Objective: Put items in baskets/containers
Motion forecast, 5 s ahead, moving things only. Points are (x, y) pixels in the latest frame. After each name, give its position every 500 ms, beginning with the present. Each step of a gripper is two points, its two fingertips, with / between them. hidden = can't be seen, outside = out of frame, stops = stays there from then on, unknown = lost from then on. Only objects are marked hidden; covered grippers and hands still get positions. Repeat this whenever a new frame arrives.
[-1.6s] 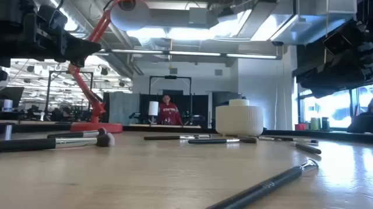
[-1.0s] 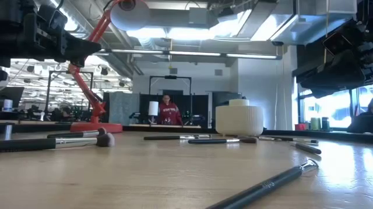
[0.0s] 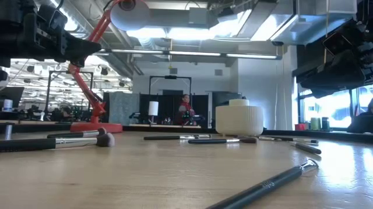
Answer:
robot's right gripper: (308, 84)/(303, 87) (308, 84)/(303, 87) (308, 84)/(303, 87) (308, 84)/(303, 87) (308, 84)/(303, 87) (308, 84)/(303, 87) (308, 84)/(303, 87) (305, 86)/(300, 85) (303, 87)/(299, 87) (299, 82)/(295, 81) (285, 55)/(287, 57)

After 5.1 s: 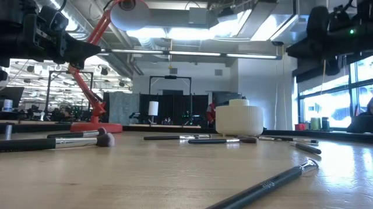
robot's left gripper: (101, 50)/(101, 50) (106, 43)/(106, 43) (106, 38)/(106, 37) (112, 57)/(112, 57) (114, 73)/(114, 73) (114, 74)/(114, 74) (110, 84)/(111, 84) stops
robot's right gripper: (284, 53)/(286, 55) (282, 73)/(284, 76) (289, 113)/(292, 115) (298, 133)/(306, 134) (301, 145)/(305, 144) (306, 114)/(306, 114) (310, 130)/(311, 129) (310, 147)/(315, 145) (309, 146)/(309, 145) (309, 130)/(310, 129) (306, 132)/(308, 129)

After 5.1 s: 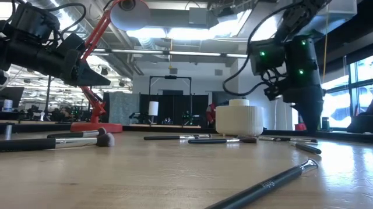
thin black makeup brush: (288, 139) (286, 138) (286, 126) (266, 81) (258, 73) (254, 87) (248, 99) (243, 107) (241, 110) stops
robot's right gripper: (311, 136)/(312, 133) (312, 145)/(312, 143) (314, 130)/(314, 130) (290, 78)/(289, 78) (273, 61)/(273, 61) (268, 75)/(268, 75) (262, 80)/(261, 80) (251, 83)/(247, 80) (246, 66)/(250, 67) (266, 109)/(271, 111) (272, 132)/(276, 133)

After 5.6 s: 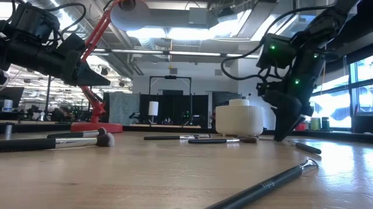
black and silver makeup brush: (258, 138) (263, 119) (247, 74) (246, 75) (245, 92) (241, 105) (240, 109) stops
robot's left gripper: (110, 84)/(111, 84) (110, 84)/(111, 84) (110, 84)/(111, 84) (111, 84)/(111, 84) (110, 84)/(110, 84) (110, 84)/(111, 84) (111, 87)/(111, 87) (132, 75)/(132, 75) (174, 80)/(174, 80) (205, 116)/(209, 116) (210, 125)/(214, 125)
robot's right gripper: (274, 143)/(276, 142) (283, 124)/(283, 124) (263, 61)/(263, 61) (260, 63)/(260, 63) (260, 79)/(261, 80) (246, 78)/(249, 81) (246, 52)/(249, 54) (248, 81)/(249, 82) (246, 79)/(246, 80) (242, 73)/(243, 74) (245, 76)/(246, 77)

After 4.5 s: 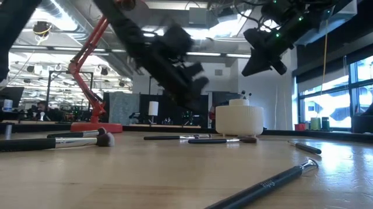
black and silver makeup brush: (195, 136) (195, 136) (195, 136) (196, 136) (207, 107) (227, 72) (231, 76) (231, 83) (233, 92) (237, 105) (239, 111)
robot's left gripper: (205, 116)/(209, 116) (210, 125)/(214, 125) (210, 133)/(213, 133) (210, 138)/(210, 138) (220, 106)/(220, 106) (234, 52)/(234, 52) (230, 60)/(230, 60) (236, 58)/(236, 58) (239, 64)/(239, 64) (241, 76)/(243, 76) (227, 76)/(230, 78)
robot's right gripper: (242, 73)/(243, 74) (245, 76)/(246, 77) (245, 76)/(246, 77) (245, 76)/(246, 77) (245, 76)/(246, 77) (256, 61)/(258, 61) (261, 57)/(263, 57) (261, 57)/(263, 57) (261, 57)/(263, 57) (262, 60)/(264, 60) (262, 61)/(264, 61)

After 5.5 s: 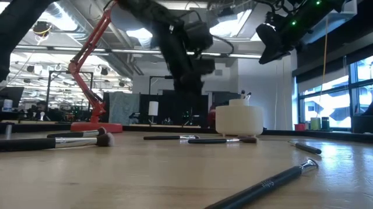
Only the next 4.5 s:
black and silver makeup brush: (172, 138) (172, 138) (171, 135) (166, 137) (166, 138) (164, 137) (199, 101) (228, 80) (233, 95) (238, 110)
robot's left gripper: (201, 114)/(203, 113) (196, 129)/(200, 131) (193, 141)/(194, 141) (197, 125)/(199, 125) (189, 136)/(191, 137) (190, 137)/(190, 137) (224, 88)/(224, 88) (231, 52)/(231, 52) (237, 72)/(237, 72) (239, 72)/(243, 72)
robot's right gripper: (260, 62)/(261, 63) (258, 62)/(260, 62) (258, 62)/(260, 62) (258, 62)/(260, 62) (258, 62)/(260, 62) (258, 62)/(260, 62) (258, 62)/(260, 62) (270, 55)/(272, 55) stops

